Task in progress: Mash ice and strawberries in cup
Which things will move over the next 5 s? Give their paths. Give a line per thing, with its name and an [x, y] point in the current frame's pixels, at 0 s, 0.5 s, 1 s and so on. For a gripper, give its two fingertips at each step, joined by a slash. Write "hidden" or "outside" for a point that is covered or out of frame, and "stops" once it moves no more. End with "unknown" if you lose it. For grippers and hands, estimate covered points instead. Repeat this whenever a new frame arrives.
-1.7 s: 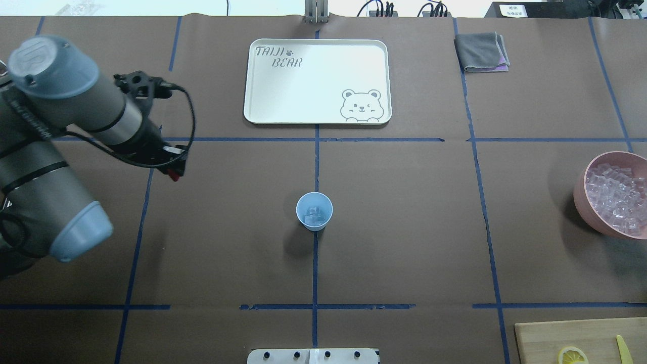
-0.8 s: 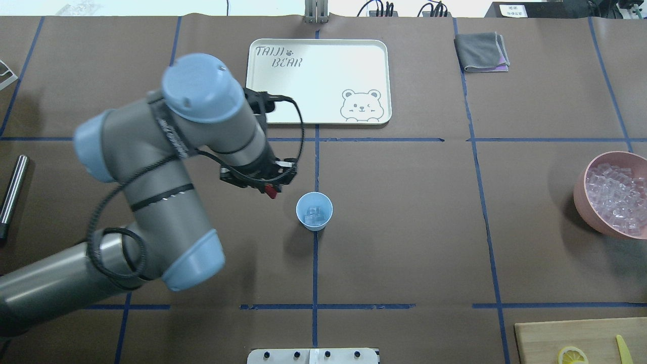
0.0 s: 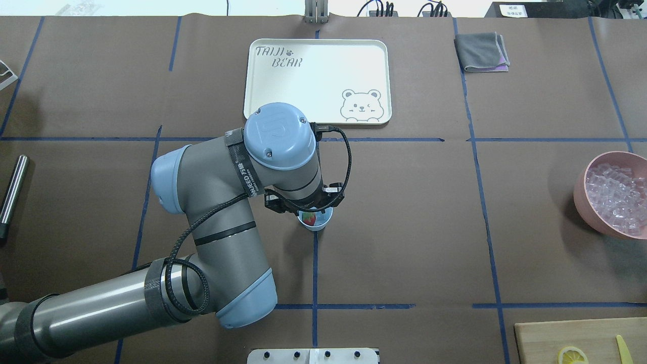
robot's left gripper: [299, 210]/[318, 208] [281, 208]/[323, 205] [197, 172]/[238, 177] [54, 139]/[93, 150] outside/[29, 168] outside/[22, 177] outside/[28, 175] [6, 171]/[35, 173] [7, 173]/[35, 175] [5, 176]/[31, 178] [10, 179]/[26, 180]

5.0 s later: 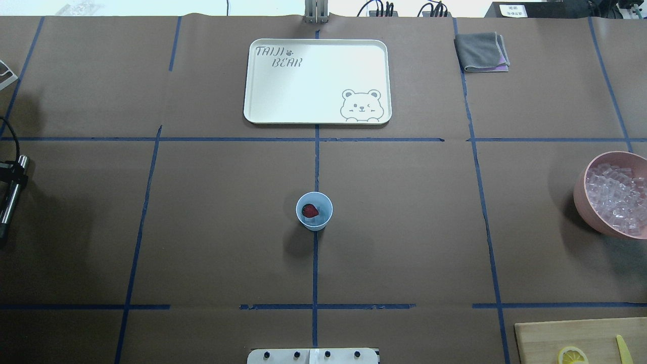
steel muddler with black tip: [12, 198] [39, 159] [65, 120] [92, 81] [177, 73] [247, 93] [292, 127] [308, 172] [313, 188] [316, 197] [319, 198]
robot's left gripper: [8, 179]/[27, 180] [16, 172]/[27, 173] [46, 122]/[55, 128] [113, 55]/[120, 64] [214, 56]/[219, 68] [270, 73]/[274, 87] [303, 123]/[308, 137] [308, 155]/[313, 168] [313, 172]/[319, 185] [316, 182]/[322, 195] [318, 185]/[324, 197]

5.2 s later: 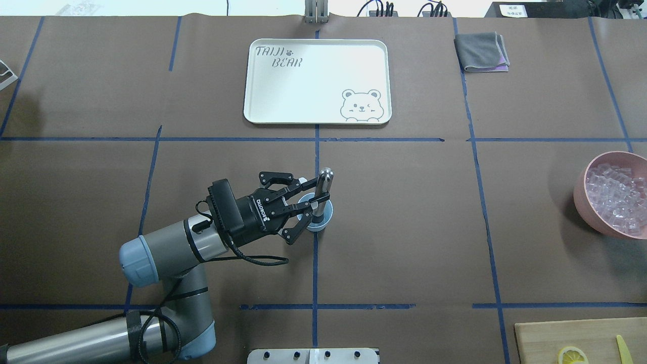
steel muddler with black tip: [321, 197] [310, 172] [299, 147] [254, 128] [186, 113] [86, 118] [10, 149] [2, 160] [0, 168] [3, 183] [9, 202]
robot's left gripper: [321, 179]/[327, 191] [317, 134]/[325, 147] [313, 121]/[322, 132] [265, 107]/[274, 118] [171, 84]/[182, 93] [72, 95]/[86, 99] [6, 126]/[21, 127] outside/[9, 154] outside/[4, 170] outside/[8, 178] outside/[22, 182]

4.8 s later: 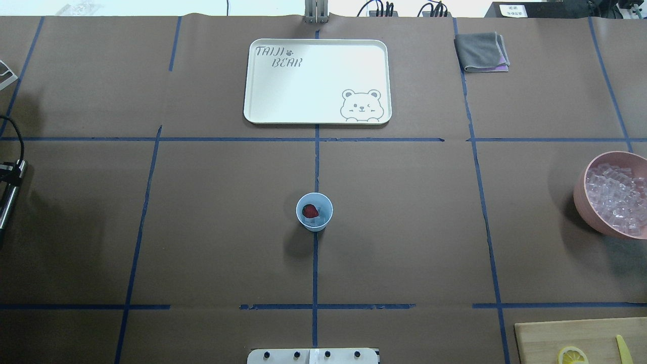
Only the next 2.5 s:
robot's left gripper: [1, 180]/[17, 182] outside/[28, 181] outside outside outside outside

